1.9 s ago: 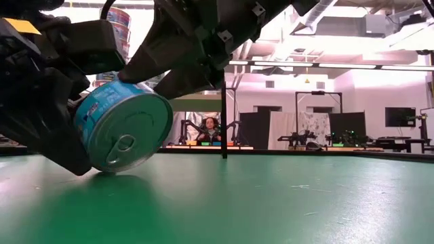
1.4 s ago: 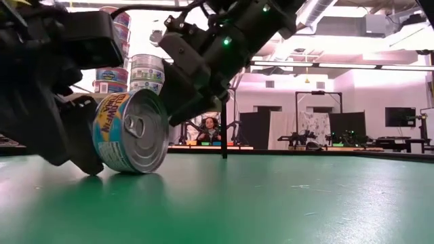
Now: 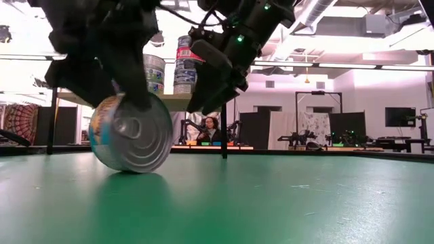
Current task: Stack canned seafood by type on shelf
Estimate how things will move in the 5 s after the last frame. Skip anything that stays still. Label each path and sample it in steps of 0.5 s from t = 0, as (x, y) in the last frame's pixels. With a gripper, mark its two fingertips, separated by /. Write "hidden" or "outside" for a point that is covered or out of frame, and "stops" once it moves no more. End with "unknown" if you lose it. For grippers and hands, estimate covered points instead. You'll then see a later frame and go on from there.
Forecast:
blue and yellow tuna can: (131, 131) (144, 104) (157, 76) (161, 35) (163, 10) (175, 2) (181, 0) (184, 3) (195, 7) (209, 12) (201, 17)
robot's left gripper: (126, 122)/(147, 108) (130, 128)/(138, 124) (147, 83)/(148, 76) (148, 36)/(147, 18) (152, 15)/outside outside outside outside (139, 4)/outside outside outside
robot's right gripper: (190, 111)/(204, 114) (201, 102)/(212, 108) (215, 43)/(219, 64) outside/(203, 27) outside/(186, 11) outside outside outside outside/(186, 0) (204, 3)/(207, 16) (197, 8)/(199, 20)

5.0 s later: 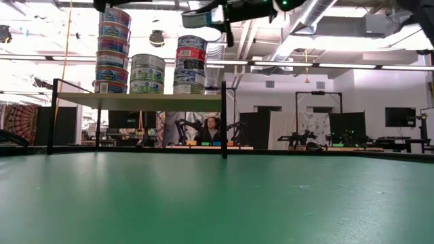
blue and yellow tuna can: (200, 18) (201, 22) (193, 27) (194, 30) stops
robot's right gripper: (196, 9)/(198, 21) (196, 15)/(199, 27) (189, 21)/(192, 33) (190, 25)/(194, 38) (188, 24)/(194, 41) (185, 18)/(191, 34) (187, 20)/(193, 35) outside (274, 3)/(277, 19) (307, 40)/(308, 51) (324, 60)/(325, 70)

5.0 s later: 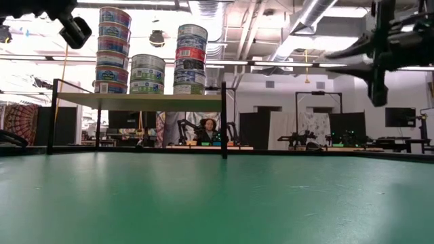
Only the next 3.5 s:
robot's left gripper: outside (106, 45)/(105, 45) (107, 52)/(107, 52) stops
robot's right gripper: (323, 57)/(324, 68) (326, 81)/(329, 90) (339, 113)/(341, 120) (341, 116)/(343, 123) stops

